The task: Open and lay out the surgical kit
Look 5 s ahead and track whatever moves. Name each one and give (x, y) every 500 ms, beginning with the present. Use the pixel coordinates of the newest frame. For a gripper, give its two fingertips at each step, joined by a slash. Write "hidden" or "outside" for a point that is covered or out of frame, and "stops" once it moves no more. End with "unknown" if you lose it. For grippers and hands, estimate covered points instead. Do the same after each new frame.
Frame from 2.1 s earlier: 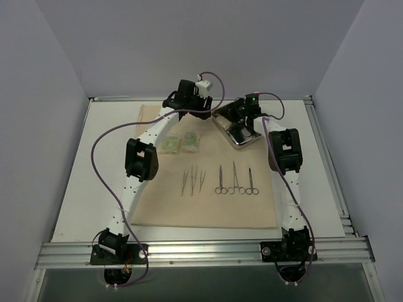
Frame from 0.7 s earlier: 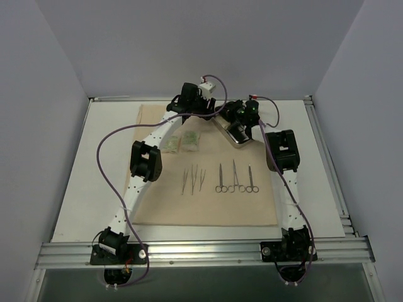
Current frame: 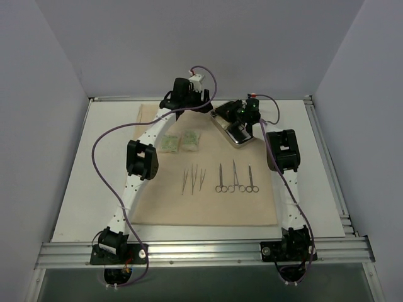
small steel scissors: (219, 113) (219, 113) (219, 113) (219, 113) (218, 106) (218, 99) (215, 90) (205, 78) hidden hidden hidden
clear packet with purple print: (224, 121) (224, 121) (224, 121) (224, 121) (227, 121) (230, 121) (232, 120) (232, 120) (232, 120) (232, 120) hidden
robot's left gripper: (202, 104)/(212, 107) (204, 109)/(214, 110) (206, 110)/(214, 110) (209, 108)/(214, 108) (213, 106)/(213, 106) (213, 104)/(213, 104) (212, 85)/(212, 85) (200, 72)/(200, 72) (182, 135)/(182, 135) (186, 145)/(186, 145) (193, 154)/(193, 154)
robot's right gripper: (216, 112)/(216, 113) (215, 114)/(215, 115) (214, 115)/(215, 116) (215, 115)/(215, 116) (216, 115)/(216, 116) (225, 113)/(226, 116) (236, 104)/(238, 108) (223, 84)/(229, 92) (233, 106)/(242, 112) (218, 121)/(229, 126) (198, 117)/(209, 122)

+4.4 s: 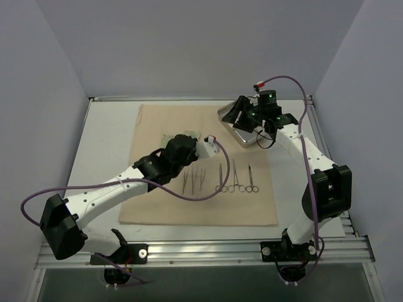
small steel scissors: hidden hidden hidden (189, 145) (189, 143) (190, 143) (196, 141) (205, 149) (211, 165) (211, 175) (213, 179)
robot's left gripper: (183, 143)/(183, 143) (193, 154)/(193, 154) (193, 153)/(193, 153) (193, 153)/(193, 153) (193, 148)/(193, 148) (195, 149)/(195, 149) (197, 144)/(194, 149) (176, 143)/(177, 153) (124, 153)/(134, 157) (132, 163)/(142, 165) (132, 163)/(142, 165)
robot's right gripper: (223, 120)/(233, 125) (200, 118)/(212, 122) (192, 127)/(204, 131) (189, 132)/(200, 135) (189, 139)/(199, 141) (188, 140)/(192, 141) (193, 138)/(196, 139) (203, 133)/(206, 134) (208, 167)/(211, 167) (208, 172)/(211, 172) (211, 179)/(214, 179)

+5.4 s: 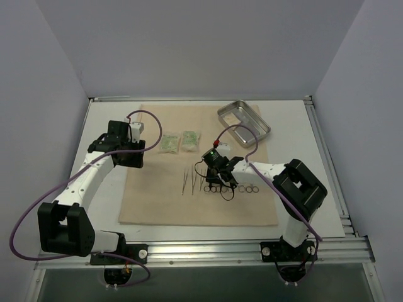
clear packet with purple print: (232, 120) (232, 120) (232, 120) (232, 120) (232, 120) (232, 120) (232, 120) (232, 120) (231, 120) (233, 113) (227, 113)
robot's left gripper: (132, 163)/(142, 165) (132, 163)/(142, 164) (132, 163)/(142, 164) (132, 163)/(143, 165) (132, 163)/(143, 165) (132, 163)/(142, 164) (129, 147)/(139, 148) (129, 143)/(139, 144) (130, 140)/(139, 141) stops
robot's right gripper: (208, 179)/(211, 179) (207, 178)/(209, 179) (206, 178)/(210, 179) (208, 178)/(210, 179) (208, 178)/(212, 179) (210, 157)/(219, 158) (239, 116)/(250, 120) (233, 118)/(242, 122) (235, 115)/(238, 118) (238, 116)/(239, 117) (234, 92)/(236, 93)

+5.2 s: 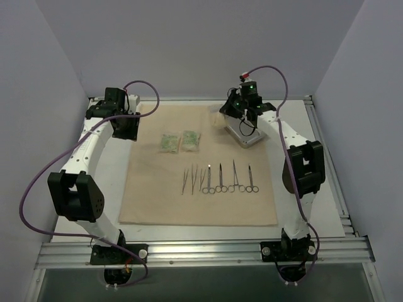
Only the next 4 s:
clear packet with purple print: (218, 118) hidden (208, 143) stops
robot's left gripper: (127, 138)/(136, 139) (130, 138)/(138, 139) (130, 141)/(139, 142) (130, 142)/(139, 143) (130, 142)/(139, 143) (129, 142)/(138, 143) (128, 142)/(137, 143) (127, 142)/(136, 143) (118, 140)/(127, 141)
robot's right gripper: (221, 110)/(222, 111) (218, 128)/(220, 128) (215, 135)/(217, 135) (194, 139)/(201, 137) (228, 118)/(235, 119) (241, 130)/(242, 130) (235, 140)/(236, 141) (236, 131)/(238, 132) (286, 90)/(307, 99)

